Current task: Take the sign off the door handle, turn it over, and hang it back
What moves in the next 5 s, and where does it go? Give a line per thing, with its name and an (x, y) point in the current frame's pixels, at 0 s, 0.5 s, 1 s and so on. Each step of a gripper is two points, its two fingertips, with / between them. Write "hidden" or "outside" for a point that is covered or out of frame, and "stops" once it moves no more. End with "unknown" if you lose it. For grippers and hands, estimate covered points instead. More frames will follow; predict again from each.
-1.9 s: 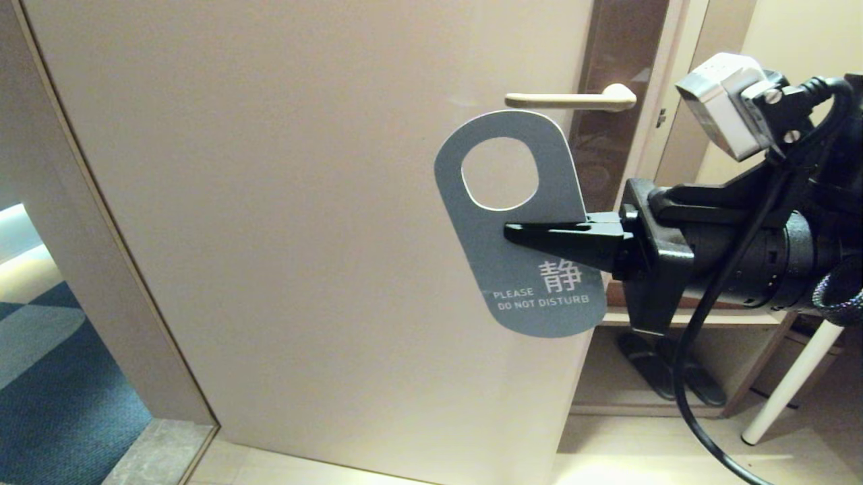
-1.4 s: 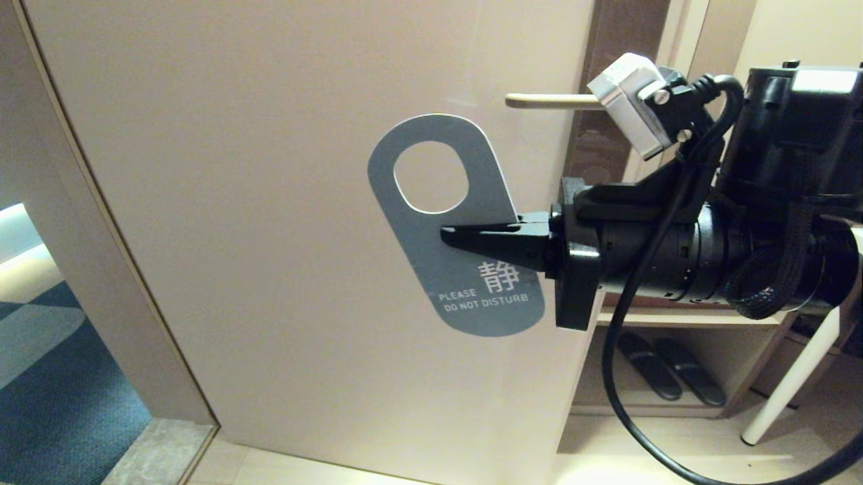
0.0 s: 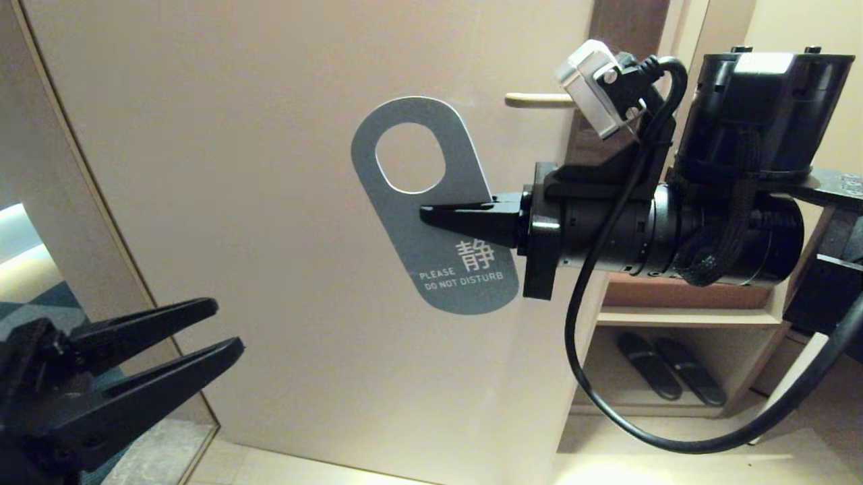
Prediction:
do-not-disturb door sign: (434, 205) (423, 176) (403, 146) (382, 120) (349, 136) (333, 141) (330, 143) (327, 149) (332, 156) (332, 164) (320, 178)
robot's left gripper: (236, 306)/(261, 345) (301, 295)/(328, 353) (329, 246)/(363, 278) (361, 244)/(394, 278) (372, 235)/(408, 266) (392, 248)/(430, 292) (396, 251)/(435, 298) (397, 252)/(433, 295) (410, 269)/(413, 273) (419, 284)/(420, 286) (412, 296)/(413, 298)
robot's right gripper: (428, 190)/(429, 189) (418, 164)/(419, 163) (403, 113)/(404, 113) (381, 101)/(382, 101) (348, 115)/(349, 115) (334, 118)/(335, 118) (332, 122)/(334, 122) (329, 130)/(331, 130) (331, 138)/(332, 138) (330, 147)/(334, 146) (313, 154)/(349, 144)

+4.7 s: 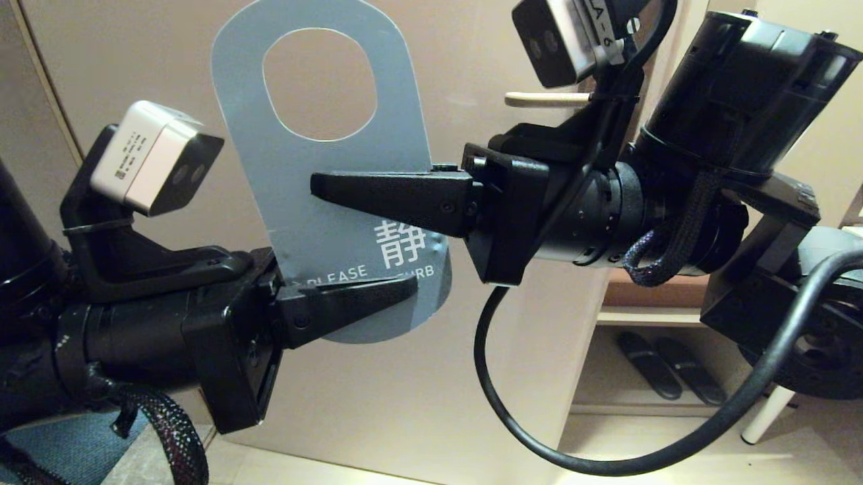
do-not-disturb door sign: (332, 167) (312, 184) (265, 209) (197, 206) (123, 238) (56, 273) (30, 336) (11, 412) (4, 465) (3, 466) (5, 449)
robot's left gripper: (418, 285)/(419, 286) (406, 303)/(407, 304) (376, 330)/(377, 332) (328, 323)/(328, 325) (269, 339)/(270, 341) (213, 357)/(213, 360) (175, 398)/(175, 400) (140, 470)/(140, 474) outside outside outside
robot's right gripper: (323, 150)/(340, 145) (312, 158)/(353, 145) (339, 115)/(381, 113) (390, 28)/(424, 62) (456, 89)/(481, 88) (565, 111)/(566, 110) (707, 192)/(708, 191) (810, 321)/(812, 321) outside outside outside

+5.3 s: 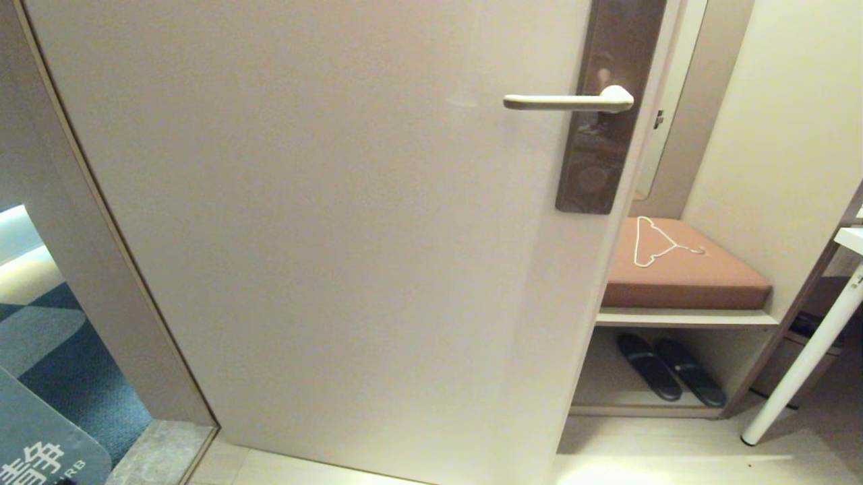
do-not-disturb door sign: (5, 439) (40, 362) (75, 284) (126, 212) (211, 175) (225, 171) (231, 169) (266, 155) (304, 142) (348, 138) (378, 130)
robot's left gripper: (89, 476)/(91, 478) (88, 464)/(90, 465) (135, 371)/(137, 372) (219, 276)/(221, 277) (272, 230)/(274, 231) (272, 232)/(274, 232) (268, 232)/(269, 233) (292, 199)/(293, 199) (334, 203)/(336, 204) (372, 196)/(373, 197) (394, 186)/(395, 187)

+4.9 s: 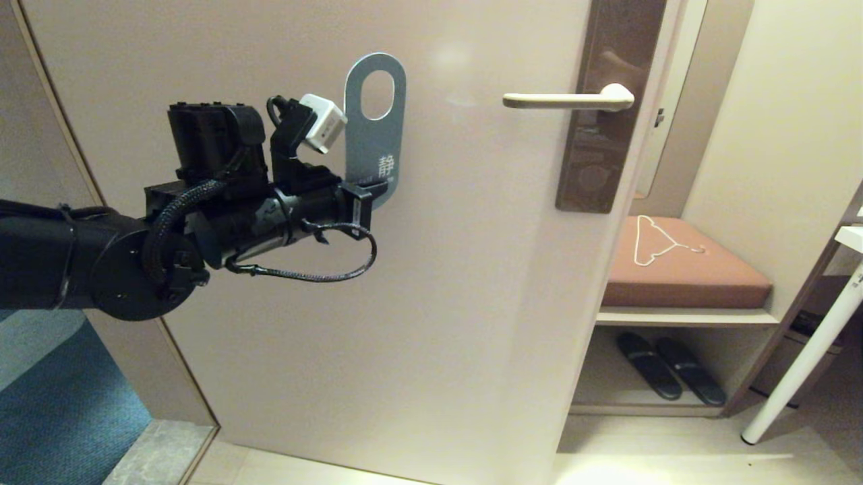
do-not-disturb door sign: (374, 132) (408, 120) (436, 120) (467, 124) (474, 133) (481, 134) (488, 133) (496, 132) (505, 135) (514, 138) (521, 141)
robot's left gripper: (390, 189)/(392, 190) (423, 176)/(425, 177) (446, 180)/(448, 181) (471, 182)/(472, 183) (480, 192)/(481, 193) (484, 188)/(486, 189) (492, 189)/(493, 190) (501, 190)/(503, 190) (519, 188)/(520, 189) (529, 191)/(531, 192) (509, 190)/(511, 191)

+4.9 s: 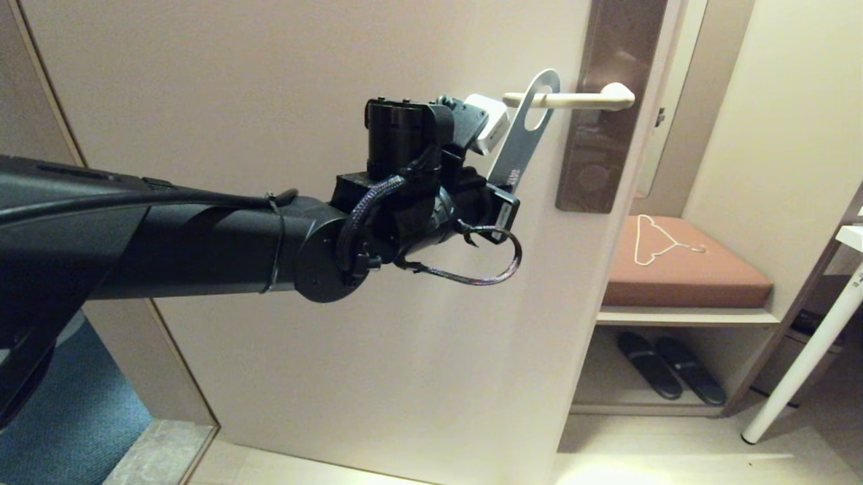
do-not-disturb door sign: (522, 140) (519, 145) (514, 151) (511, 152) (510, 152) (510, 152) (510, 153) (515, 153) (526, 152) (537, 152) (542, 152)
robot's left gripper: (511, 189)/(513, 190) (504, 190)/(506, 191) (495, 173)/(529, 190) (486, 177)/(542, 205) (442, 163)/(506, 188) (415, 167)/(463, 184) (438, 165)/(439, 165) (479, 165)/(480, 166) (530, 171)/(532, 171) (547, 166)/(548, 167) (538, 177)/(539, 178)

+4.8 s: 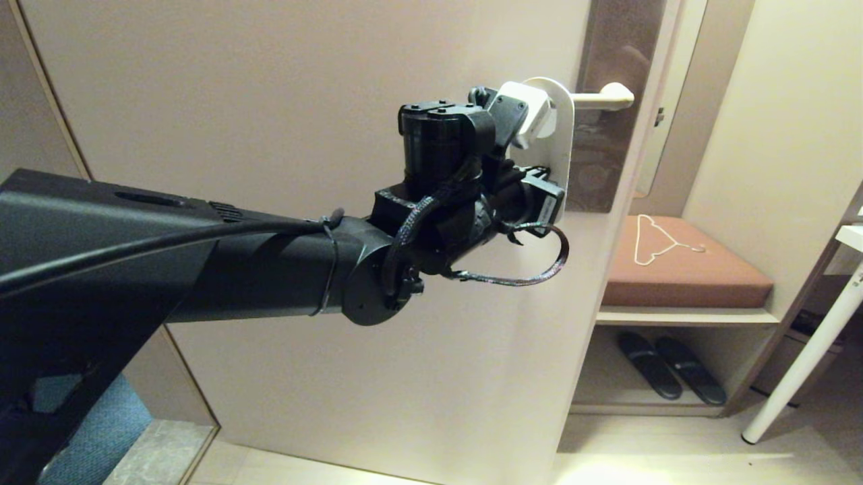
do-not-disturb door sign: (543, 152) (539, 152) (547, 153) (568, 154) (571, 153) (569, 153) (570, 152) (591, 154) (609, 155) stops
robot's left gripper: (547, 173)/(548, 174) (517, 175)/(518, 175) (541, 174)/(542, 175) (575, 177)/(577, 178) (571, 191)/(572, 192) (550, 179)/(551, 179) (566, 164)/(567, 165) (600, 174)/(602, 175) (600, 175)/(602, 175) (596, 190)/(598, 190) (602, 179)/(604, 179)

